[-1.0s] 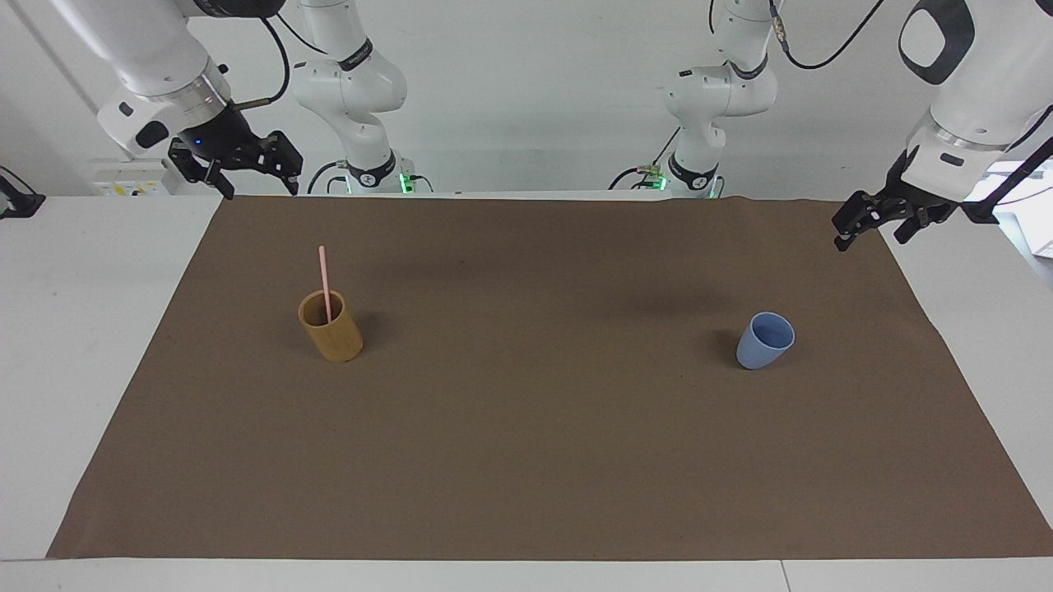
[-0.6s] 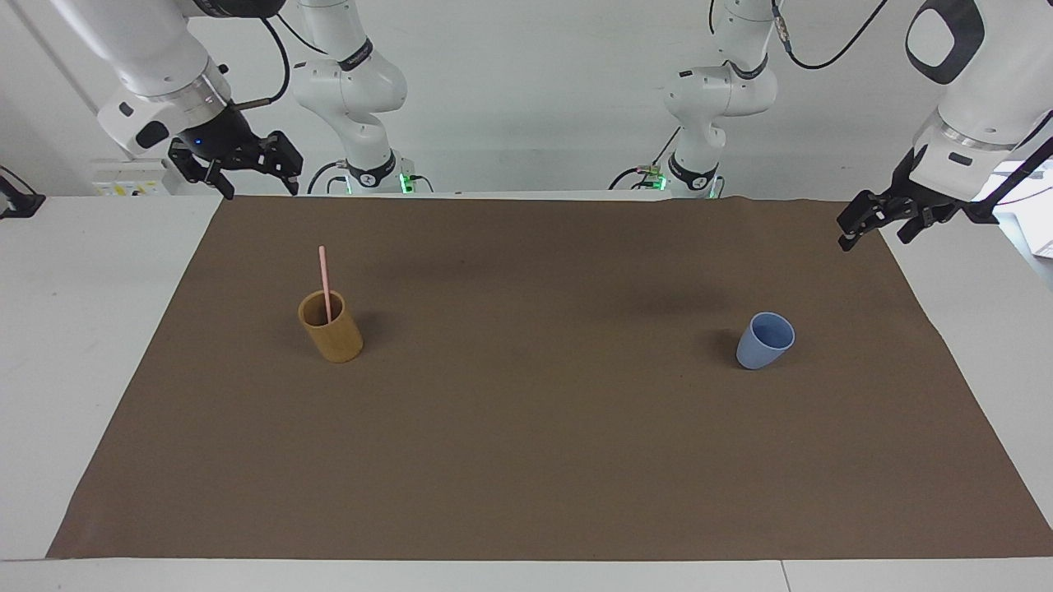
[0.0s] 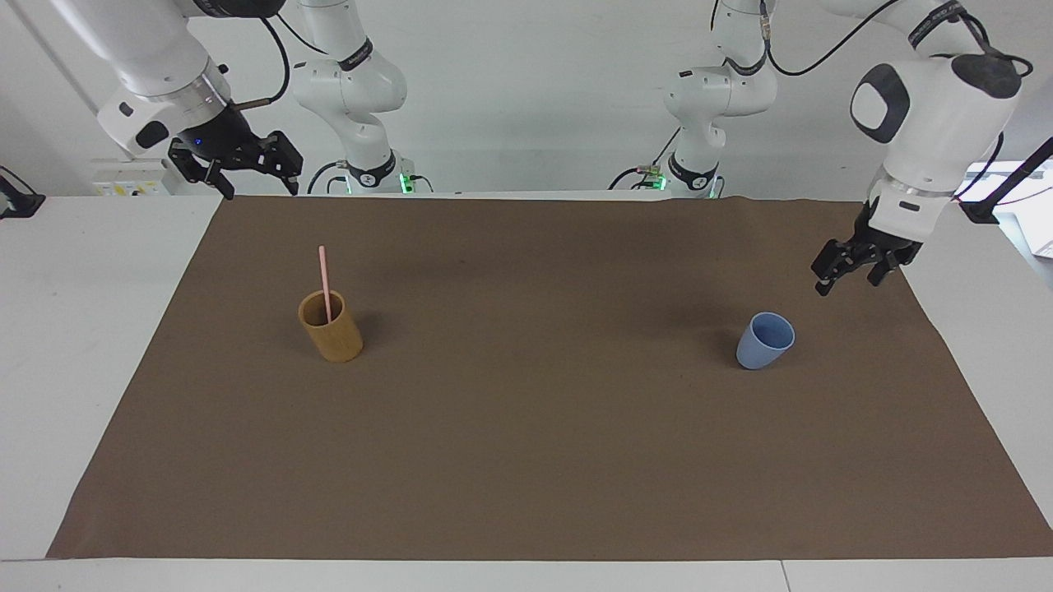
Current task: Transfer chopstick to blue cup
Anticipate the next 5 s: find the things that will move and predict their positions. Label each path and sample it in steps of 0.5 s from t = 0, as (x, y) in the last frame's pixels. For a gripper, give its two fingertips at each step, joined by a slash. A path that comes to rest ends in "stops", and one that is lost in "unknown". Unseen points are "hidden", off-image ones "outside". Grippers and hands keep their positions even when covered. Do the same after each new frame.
pink chopstick: (326, 299) (326, 299) (326, 299) (326, 299) (326, 299) (324, 299) (324, 287) (353, 232) (526, 226) (568, 238) (560, 247)
blue cup: (765, 340) (765, 340) (765, 340) (635, 317) (557, 301) (565, 302) stops
robot's left gripper: (822, 295)/(870, 285) (791, 325)/(834, 315) (777, 339)/(792, 335) (671, 329)/(673, 329) (571, 298)/(576, 296) (570, 303)/(607, 291) (691, 283)/(734, 263) (828, 253)/(882, 242) (818, 255)/(872, 246) stops
robot's right gripper: (233, 195)/(293, 191) (240, 198)/(299, 194) (271, 247)/(323, 243) (296, 267)/(339, 265) (310, 269)/(336, 268) (320, 269)/(327, 269) (309, 245)/(314, 245) (325, 176)/(330, 175) (527, 170)/(532, 170) (565, 193)/(569, 193) (559, 203)/(564, 203)

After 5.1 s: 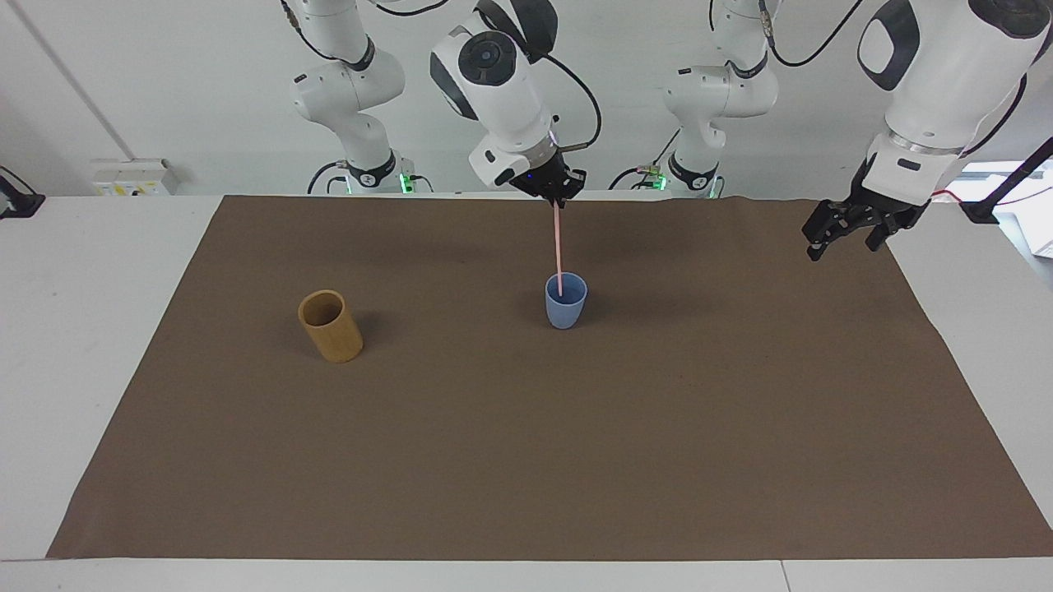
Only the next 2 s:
pink chopstick: (558, 250) (559, 255) (564, 268) stops
robot's right gripper: (557, 204)/(561, 205) (555, 208)/(562, 208) (522, 218)/(564, 221) (320, 238)/(376, 241) (189, 192)/(257, 195)

